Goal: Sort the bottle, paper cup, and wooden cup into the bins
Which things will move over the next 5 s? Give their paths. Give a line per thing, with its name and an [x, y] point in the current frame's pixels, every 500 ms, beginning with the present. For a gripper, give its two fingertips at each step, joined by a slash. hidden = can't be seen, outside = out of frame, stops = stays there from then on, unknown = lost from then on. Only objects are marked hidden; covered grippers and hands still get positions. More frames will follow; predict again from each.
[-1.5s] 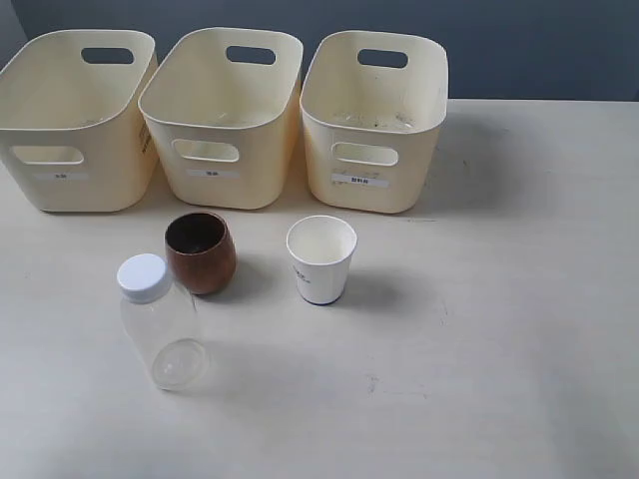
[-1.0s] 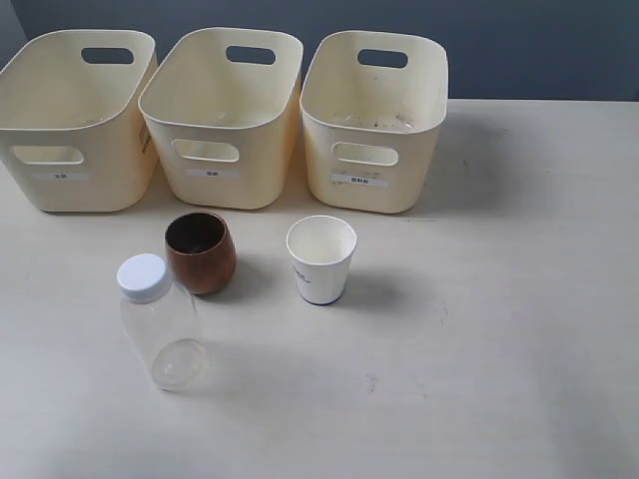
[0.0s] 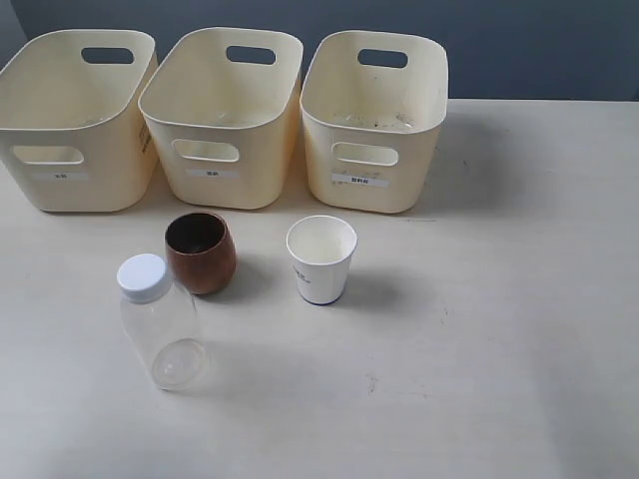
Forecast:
clear plastic bottle with white cap: [163, 322] [163, 322] [163, 322] [163, 322] [163, 322] [163, 322] [163, 322] [163, 322] [163, 322] [164, 321] [164, 300]
robot's right gripper: outside outside [307, 156]/[307, 156] [148, 278]/[187, 205] [124, 296]/[169, 213] [112, 298]/[155, 220] [111, 303]/[154, 226] [110, 299]/[154, 223] [97, 309]/[142, 228] [105, 313]/[150, 237] [117, 289]/[144, 246]

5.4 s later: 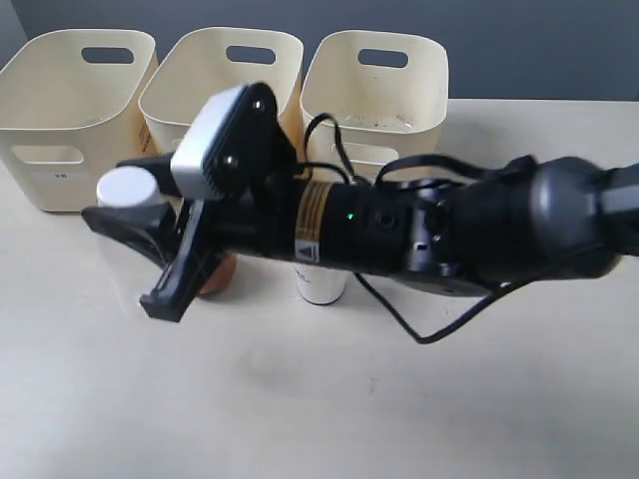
clear plastic bottle with white cap: [152, 242] [300, 116] [387, 52] [381, 82] [375, 113] [373, 119] stops
white paper cup: [321, 259] [321, 259] [321, 259] [321, 259] [321, 259] [321, 259] [321, 259] [321, 259] [321, 259] [321, 259] [298, 194]
robot's right gripper: [88, 220]/[122, 172] outside [352, 0]/outside [362, 63]/[395, 57] [363, 83]/[395, 77] [350, 70]/[395, 57] [338, 21]/outside [303, 175]/[330, 122] [286, 263]/[306, 214] [294, 286]/[311, 240] [301, 260]/[302, 257]

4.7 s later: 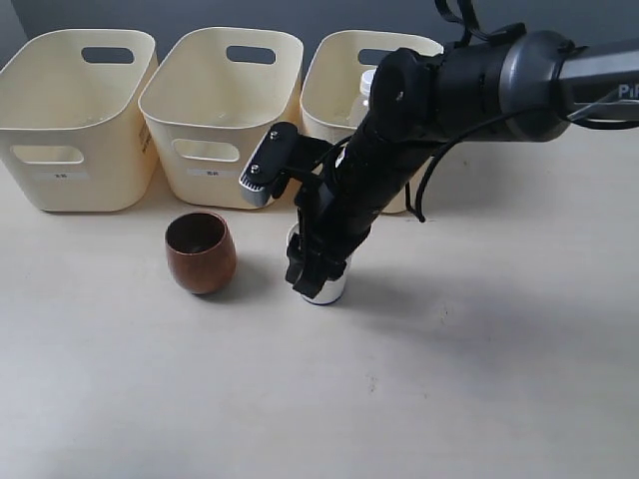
white paper cup: [321, 259] [282, 150] [254, 92] [242, 110] [230, 128] [236, 135] [236, 135] [236, 135] hidden hidden hidden
brown wooden cup: [201, 253] [201, 253] [201, 253] [201, 253] [201, 253] [201, 253] [201, 253] [201, 253] [201, 253] [196, 243] [152, 162]
robot's right gripper: [294, 279]/[309, 241] [293, 224]/[294, 222] [216, 52]/[217, 50] [240, 87]/[241, 86] [234, 103]/[250, 88] [229, 91]/[245, 73] [175, 153]/[186, 129] [170, 238]/[184, 199] [173, 268]/[189, 230] [179, 260]/[181, 255] [108, 171]/[109, 166]

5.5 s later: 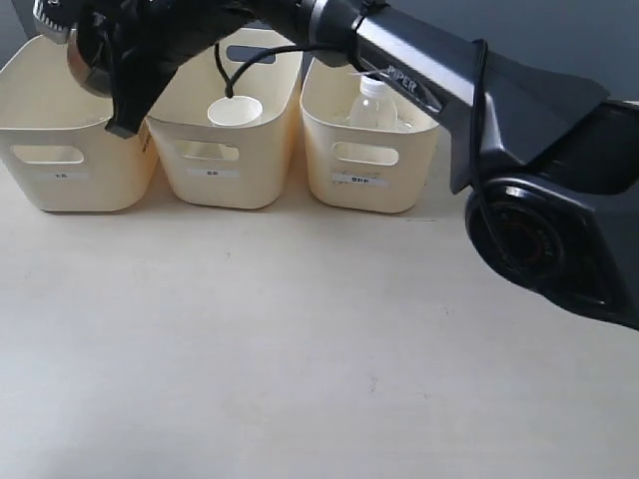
brown wooden cup: [101, 60] [91, 70] [85, 99] [83, 131] [84, 116] [76, 123] [67, 130] [62, 134] stops
robot's right gripper: [94, 80]/[95, 75] [84, 94]/[86, 88] [84, 94]/[90, 78] [86, 81]/[88, 78] [78, 6]/[78, 6] [142, 37]/[142, 37] outside outside outside outside outside

